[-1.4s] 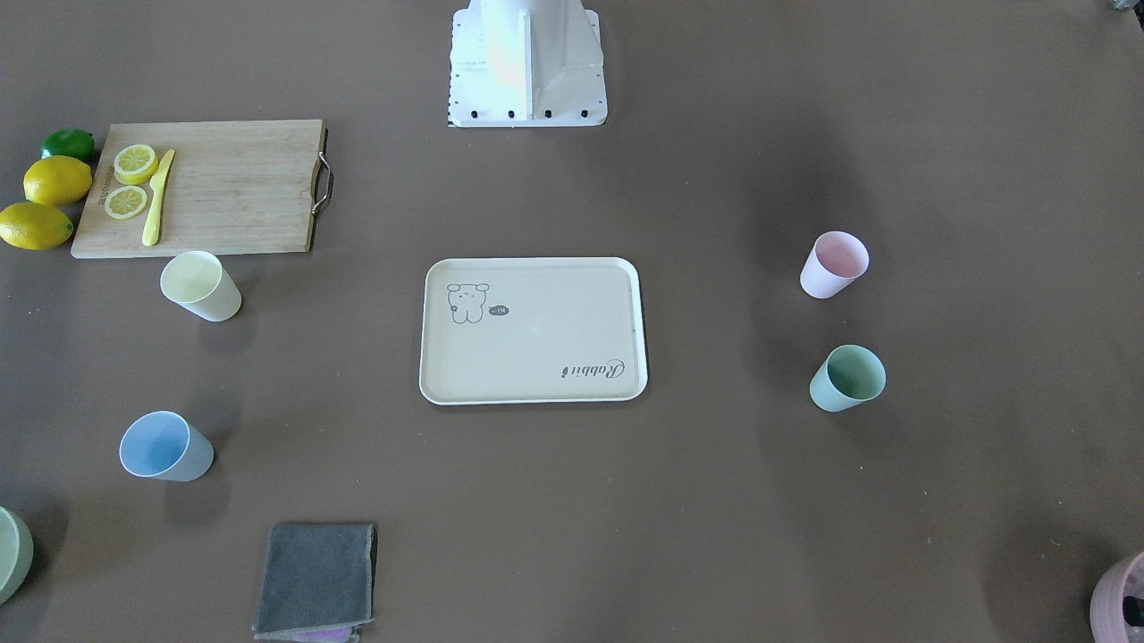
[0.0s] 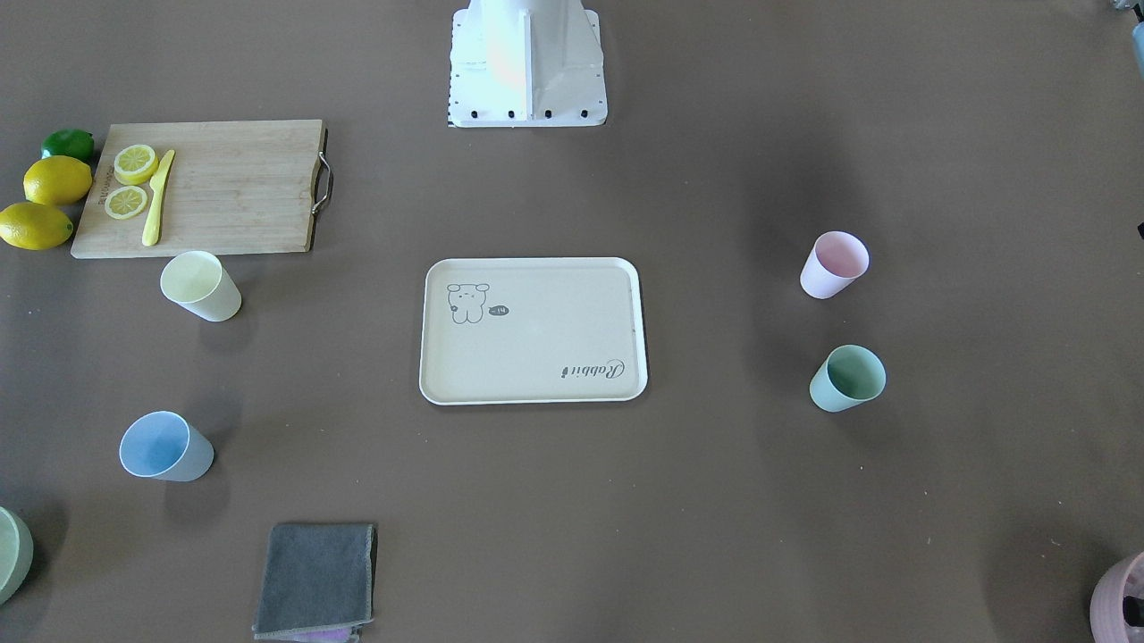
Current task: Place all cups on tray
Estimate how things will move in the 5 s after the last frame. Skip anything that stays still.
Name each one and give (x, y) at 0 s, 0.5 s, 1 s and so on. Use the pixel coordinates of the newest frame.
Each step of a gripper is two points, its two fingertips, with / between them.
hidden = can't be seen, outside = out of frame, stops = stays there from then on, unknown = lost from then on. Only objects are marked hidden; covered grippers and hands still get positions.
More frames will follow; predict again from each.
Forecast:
pale yellow cup: (200, 286) (200, 286) (200, 286) (203, 286) (212, 286) (285, 282) (390, 277) (459, 275) stops
pink cup: (833, 264) (833, 264) (833, 264) (833, 264) (833, 264) (809, 267) (772, 271) (720, 275) (637, 282) (603, 283) (601, 282)
robot's left gripper: outside/(1141, 237) (1100, 267)/(1035, 258) (1013, 263)/(953, 256) (975, 261)/(917, 254) (916, 260)/(860, 256) (872, 262)/(828, 259) (826, 265)/(824, 265) (732, 277)/(730, 277) (639, 284)/(637, 284) (625, 279)/(606, 281) (660, 280)/(601, 285)
robot's right gripper: outside (60, 301)/outside (169, 291)/(102, 311) (192, 286)/(134, 302) (190, 289)/(164, 297) (254, 298)/(252, 298) (395, 283)/(393, 283) (438, 280)/(436, 281) (407, 303)/(367, 311) (235, 411)/(157, 425) (138, 462)/(56, 472)

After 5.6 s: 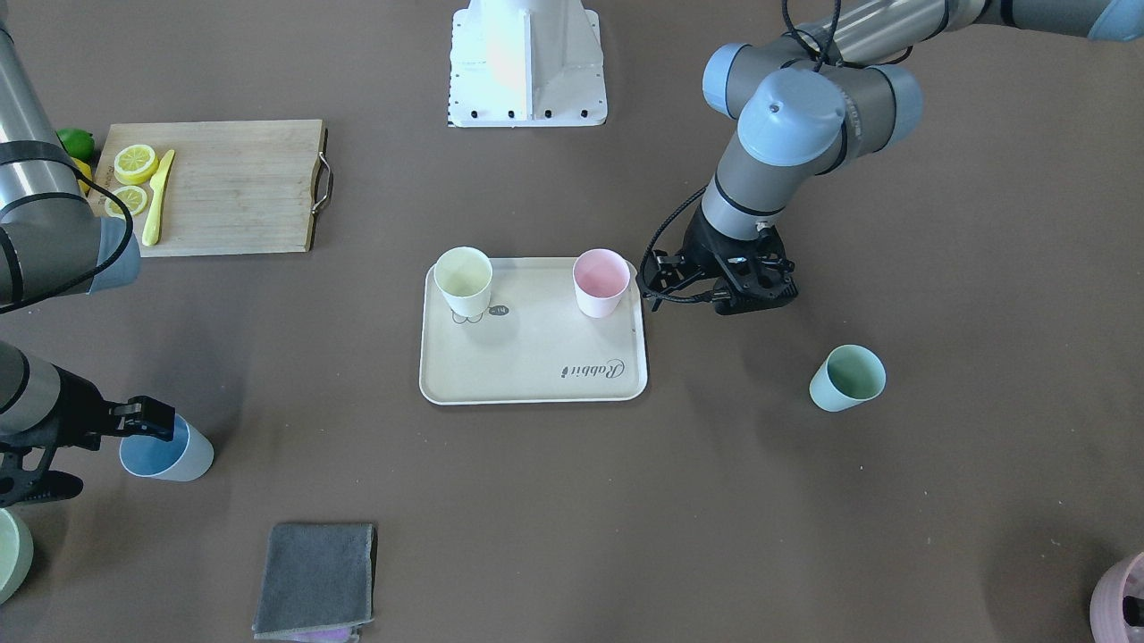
blue cup: (166, 446) (257, 437) (346, 419) (432, 376) (474, 355) stops
green cup: (847, 379) (847, 379) (847, 379) (847, 379) (802, 372) (717, 360) (639, 346) (604, 335) stops
robot's left gripper: (711, 298)/(649, 306) (881, 346)/(812, 346) (963, 376)/(894, 377) (912, 372)/(852, 375) (848, 378)/(828, 378) (764, 373)/(762, 374) (655, 343)/(653, 343) (624, 333)/(619, 334) (682, 336)/(628, 343) (892, 322)/(820, 320) (1138, 293)/(1060, 278)
robot's right gripper: (168, 434)/(100, 443) (204, 443)/(186, 445) (342, 422)/(340, 422) (436, 375)/(434, 375) (453, 357)/(447, 358) (449, 348)/(392, 357) (382, 353)/(311, 363) (352, 354)/(282, 364) (326, 357)/(255, 366) (176, 369)/(99, 385) outside

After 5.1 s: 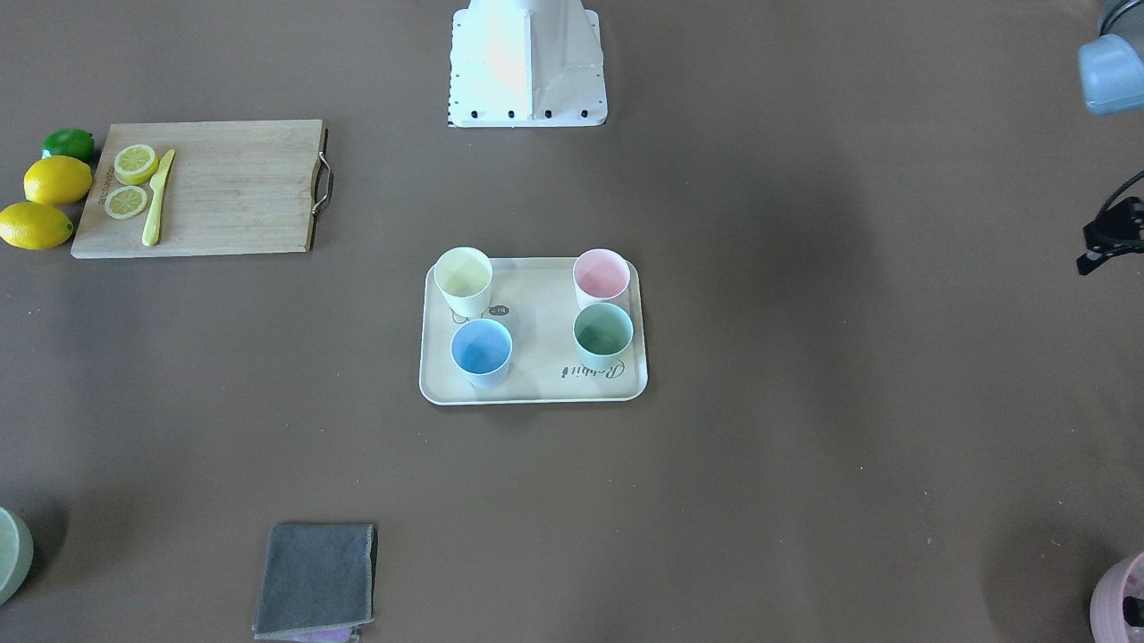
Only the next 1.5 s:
robot's left gripper: outside/(1079, 271) outside/(1141, 232) stops

